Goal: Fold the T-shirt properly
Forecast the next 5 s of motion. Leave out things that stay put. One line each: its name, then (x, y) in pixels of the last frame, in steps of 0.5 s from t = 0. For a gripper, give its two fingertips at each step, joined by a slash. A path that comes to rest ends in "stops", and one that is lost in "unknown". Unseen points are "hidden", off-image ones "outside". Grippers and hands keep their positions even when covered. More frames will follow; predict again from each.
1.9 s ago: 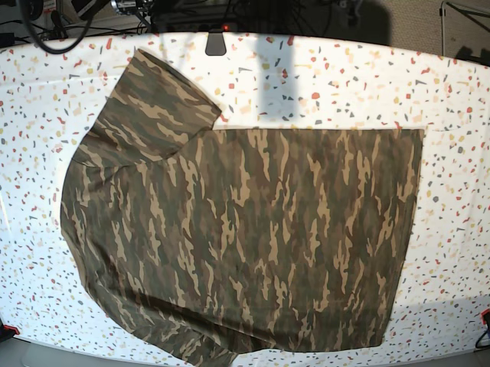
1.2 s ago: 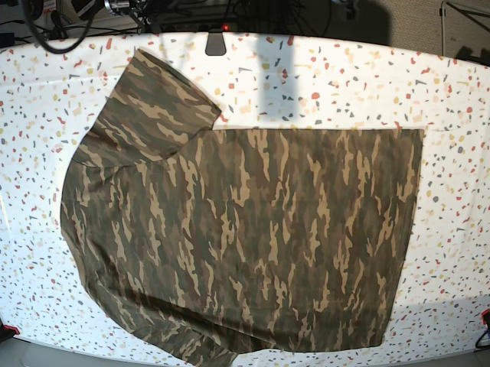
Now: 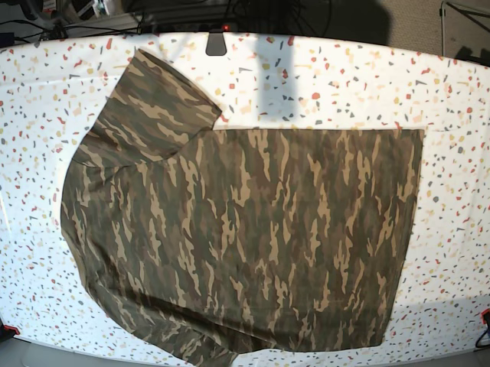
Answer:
robot's left gripper: outside outside (398, 41)/(389, 35) (422, 113)/(409, 98) (419, 141)/(410, 125) (418, 146)/(410, 130) (409, 141)/(402, 126) (413, 141)/(407, 129) (410, 140)/(409, 139) (411, 149)/(410, 148) (411, 149)/(411, 148)
robot's right gripper: outside outside (58, 45)/(50, 52) (65, 64)/(57, 73) (66, 62)/(58, 71) (66, 64)/(57, 72) (68, 67)/(60, 75) (74, 71)/(65, 81) (74, 71)/(65, 80) (81, 69)/(70, 93) (106, 95)/(97, 116)

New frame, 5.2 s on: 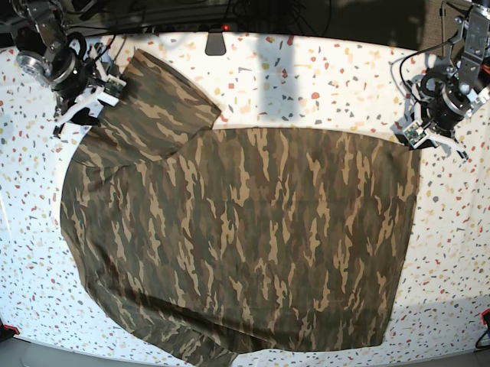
camouflage T-shirt: (230, 226) (230, 226) (231, 226) (231, 228) (233, 226) (237, 209) (239, 184) (246, 165) (245, 177) (245, 186) (244, 188)
robot's left gripper: (411, 149)/(410, 148) (412, 150)/(411, 149) (412, 150)/(411, 149) (414, 149)/(413, 148) (415, 157)/(414, 157) (442, 135)/(440, 135) (451, 84)/(449, 83) (461, 60)/(460, 59) (467, 104)/(465, 104) (446, 126)/(445, 126) (447, 143)/(446, 142)
robot's right gripper: (110, 98)/(101, 119) (104, 92)/(98, 113) (114, 99)/(109, 120) (117, 119)/(116, 129) (119, 128)/(119, 129) (103, 110)/(102, 112) (97, 73)/(96, 75) (109, 31)/(108, 32) (111, 89)/(110, 90) (133, 131)/(132, 133) (128, 151)/(127, 152)

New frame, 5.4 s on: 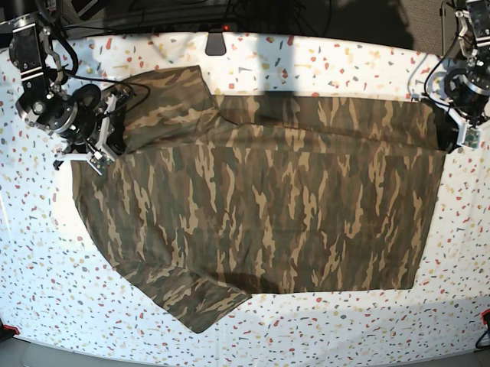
robot's left gripper: (449, 151)/(447, 151) (465, 145)/(449, 141) (461, 120)/(444, 117) (457, 101)/(440, 98) (454, 99)/(437, 96) (454, 99)/(437, 96) (454, 99)/(437, 96) (454, 100)/(437, 96) (453, 94)/(436, 91) stops
robot's right gripper: (128, 151)/(127, 152) (128, 147)/(117, 160) (143, 146)/(132, 162) (141, 85)/(132, 102) (126, 67)/(120, 84) (128, 65)/(122, 82) (133, 69)/(128, 86) (145, 69)/(144, 77) (147, 95)/(147, 96) (146, 151)/(146, 152) (179, 172)/(178, 173)

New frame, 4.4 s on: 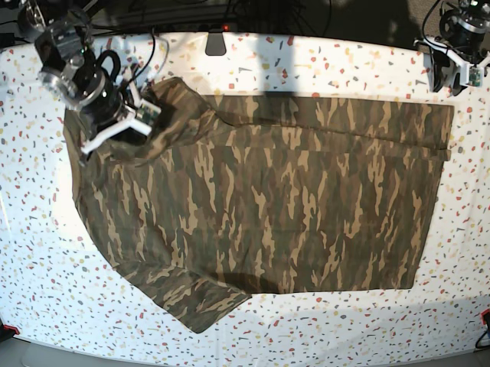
robot's right gripper: (145, 137)/(145, 138) (169, 170)/(169, 171) (181, 164)/(173, 176) (108, 174)/(92, 181) (100, 149)/(87, 152) (131, 137)/(119, 143) (124, 167)/(124, 168) (136, 171)/(136, 171) (127, 157)/(110, 164) (139, 149)/(127, 155) (138, 176)/(137, 177)

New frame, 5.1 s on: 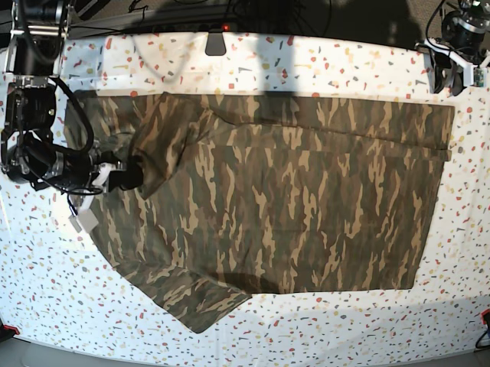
robot's left gripper: (453, 94)/(436, 92) (453, 94)/(436, 92) (452, 93)/(436, 91) (452, 93)/(436, 91) (453, 118)/(437, 116) (470, 224)/(455, 227) (439, 265)/(425, 268) (439, 250)/(425, 252) (458, 228)/(445, 230) (472, 218)/(460, 222) (425, 238)/(414, 239)
robot's right gripper: (141, 188)/(140, 189) (182, 215)/(181, 215) (198, 216)/(186, 219) (156, 240)/(146, 241) (118, 230)/(107, 232) (136, 224)/(125, 228) (131, 251)/(120, 253) (130, 248)/(119, 249) (136, 246)/(125, 249) (143, 257)/(132, 259) (168, 275)/(156, 278)

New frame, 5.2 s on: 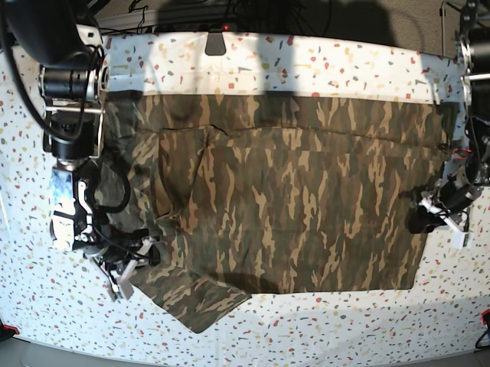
robot's left gripper: (419, 231)/(411, 231) (427, 187)/(419, 184) (450, 124)/(435, 114) (465, 126)/(451, 110) (434, 115)/(425, 96) (435, 106)/(434, 106) (441, 125)/(434, 110) (434, 116)/(434, 116) (430, 117)/(429, 117) stops
robot's right gripper: (166, 264)/(154, 268) (161, 217)/(148, 224) (146, 149)/(131, 158) (122, 108)/(108, 119) (122, 109)/(109, 120) (122, 110)/(109, 121) (122, 110)/(109, 121) (130, 107)/(114, 122) (142, 79)/(127, 104) (123, 73)/(112, 97) (120, 88)/(109, 112)

